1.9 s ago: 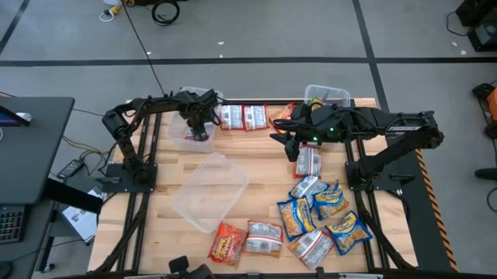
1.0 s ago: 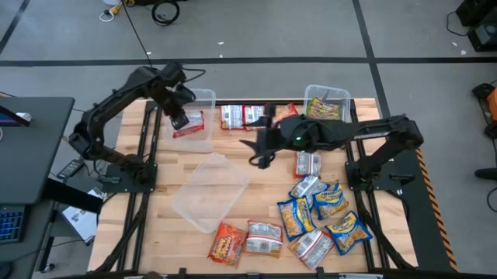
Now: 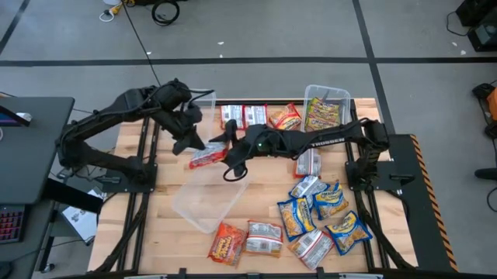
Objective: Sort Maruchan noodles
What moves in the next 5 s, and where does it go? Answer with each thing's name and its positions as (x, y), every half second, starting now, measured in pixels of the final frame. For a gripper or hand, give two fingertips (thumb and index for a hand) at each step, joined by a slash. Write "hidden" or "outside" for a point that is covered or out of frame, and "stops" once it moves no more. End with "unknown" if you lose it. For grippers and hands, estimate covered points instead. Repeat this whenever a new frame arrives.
red Maruchan noodle packet: (208, 154) (207, 153) (208, 143) (217, 137) (215, 134) (197, 113) (194, 116) (196, 114) (197, 113) (197, 107) (197, 106)
human hand: outside outside outside outside outside outside outside (161, 273)/(157, 261) (161, 270)/(154, 256) (161, 266)/(151, 250) (155, 267)/(144, 251)
robot's left gripper: (205, 149)/(205, 149) (207, 147)/(207, 148) (203, 125)/(203, 135) (212, 126)/(212, 143) (212, 135)/(212, 142) (186, 108)/(186, 115) (186, 120)/(186, 126) (191, 117)/(191, 122) (189, 112)/(190, 120) (188, 98)/(192, 106) (184, 93)/(189, 101)
robot's right gripper: (213, 158)/(209, 142) (211, 159)/(210, 151) (213, 148)/(213, 139) (217, 146)/(216, 137) (216, 142)/(217, 131) (233, 146)/(234, 129) (238, 163)/(239, 145) (236, 156)/(239, 140) (237, 158)/(240, 142) (237, 158)/(240, 142) (246, 159)/(250, 143)

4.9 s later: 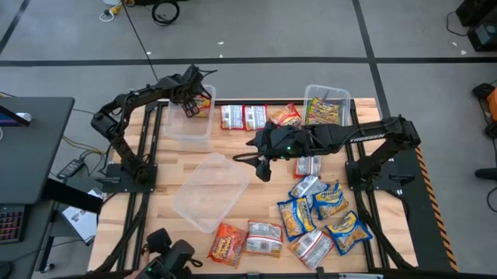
red Maruchan noodle packet: (256, 117) (256, 117) (256, 117) (254, 117) (253, 108) (245, 85) (236, 80) (228, 86) (235, 84) (233, 85) (229, 85)
human hand: (158, 266)/(148, 249) (144, 274)/(130, 262) outside outside outside outside outside outside outside outside outside
robot's left gripper: (185, 94)/(189, 102) (176, 87)/(183, 95) (184, 88)/(190, 96) (183, 89)/(187, 98) (189, 86)/(193, 96) (207, 85)/(209, 94) (227, 105)/(220, 110) (242, 101)/(231, 107) (241, 103)/(226, 111) (237, 89)/(224, 95) (236, 90)/(226, 95)
robot's right gripper: (242, 160)/(247, 144) (254, 137)/(259, 124) (257, 132)/(260, 120) (257, 129)/(258, 122) (257, 113)/(257, 113) (253, 89)/(253, 89) (248, 88)/(248, 87) (237, 93)/(237, 93) (243, 90)/(243, 90) (241, 99)/(241, 99) (241, 96)/(241, 95)

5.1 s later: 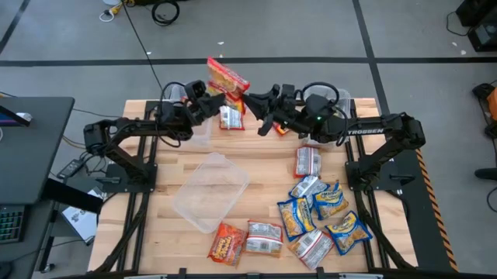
red Maruchan noodle packet: (228, 84) (234, 78) (205, 90) (190, 99) (191, 102) (195, 103) (197, 103) stops
human hand: outside outside outside (155, 275)/(144, 263) (163, 272)/(153, 257) (172, 267)/(165, 249) (169, 266)/(159, 247) (165, 264)/(154, 246) (162, 263)/(151, 245) outside outside
robot's left gripper: (233, 89)/(225, 95) (234, 82)/(231, 86) (202, 88)/(204, 94) (185, 100)/(186, 106) (186, 105)/(187, 110) (191, 104)/(191, 110) (189, 102)/(190, 112) (188, 99)/(190, 108) (182, 89)/(186, 97) (190, 98)/(194, 105) (192, 114)/(197, 120)
robot's right gripper: (241, 94)/(242, 93) (255, 95)/(261, 84) (271, 112)/(278, 99) (273, 113)/(281, 100) (276, 121)/(283, 109) (278, 121)/(285, 109) (278, 121)/(285, 109) (271, 139)/(278, 127) (271, 139)/(276, 129) (272, 138)/(277, 130) (259, 137)/(264, 129)

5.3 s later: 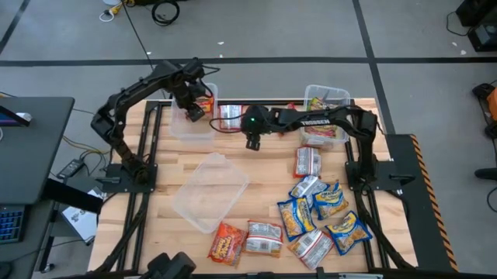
red Maruchan noodle packet: (231, 117) (231, 117) (231, 117) (231, 117) (231, 117) (231, 117) (231, 117) (229, 116) (228, 116) (233, 126) (242, 143)
robot's left gripper: (191, 112)/(196, 117) (186, 105)/(191, 111) (181, 102)/(187, 108) (179, 104)/(185, 110) (169, 101)/(175, 107) (165, 103)/(171, 109) (168, 106)/(174, 113) stops
robot's right gripper: (245, 133)/(247, 124) (243, 131)/(246, 123) (244, 128)/(245, 126) (248, 142)/(248, 141) (238, 136)/(242, 133) (239, 130)/(248, 123) (239, 134)/(245, 129) (236, 133)/(242, 129) (237, 130)/(241, 128) (236, 137)/(236, 137) (252, 160)/(253, 158)

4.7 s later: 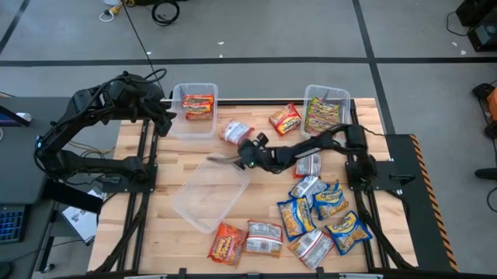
red Maruchan noodle packet: (236, 133) (246, 150) (241, 147) (241, 146) (256, 137) (262, 115) (264, 129) (267, 143) (266, 147) stops
robot's left gripper: (171, 107)/(177, 115) (172, 105)/(178, 113) (171, 108)/(177, 116) (178, 105)/(183, 114) (199, 108)/(202, 118) (210, 106)/(212, 119) (247, 125)/(246, 145) (265, 140)/(262, 158) (258, 139)/(255, 157) (261, 137)/(259, 152) (257, 134)/(255, 145)
robot's right gripper: (239, 146)/(239, 146) (254, 166)/(256, 159) (254, 154)/(248, 141) (250, 149)/(250, 148) (264, 135)/(264, 135) (271, 118)/(271, 118) (269, 142)/(269, 142) (266, 147)/(266, 147) (261, 150)/(261, 150) (260, 146)/(260, 145) (258, 146)/(258, 146)

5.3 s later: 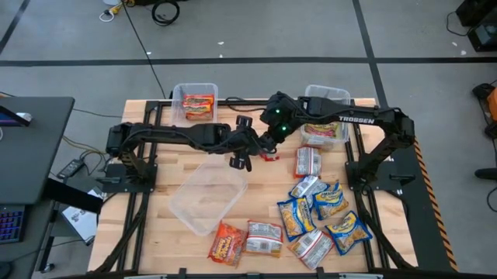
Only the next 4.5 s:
red Maruchan noodle packet: (266, 148) (264, 146) (248, 139) (225, 126) (211, 115) (200, 107) (200, 110) (199, 112) stops
robot's left gripper: (253, 136)/(252, 147) (254, 138)/(252, 150) (250, 141)/(249, 148) (216, 119)/(216, 126) (184, 94)/(187, 100) (188, 108)/(191, 113) (191, 110)/(194, 114) (191, 112)/(194, 116) stops
robot's right gripper: (259, 147)/(259, 147) (257, 147)/(257, 147) (255, 145)/(256, 144) (269, 121)/(273, 117) (288, 125)/(291, 121) (289, 131)/(292, 126) (290, 135)/(293, 130) (290, 138)/(293, 133) (290, 139)/(293, 133) (284, 140)/(288, 134)

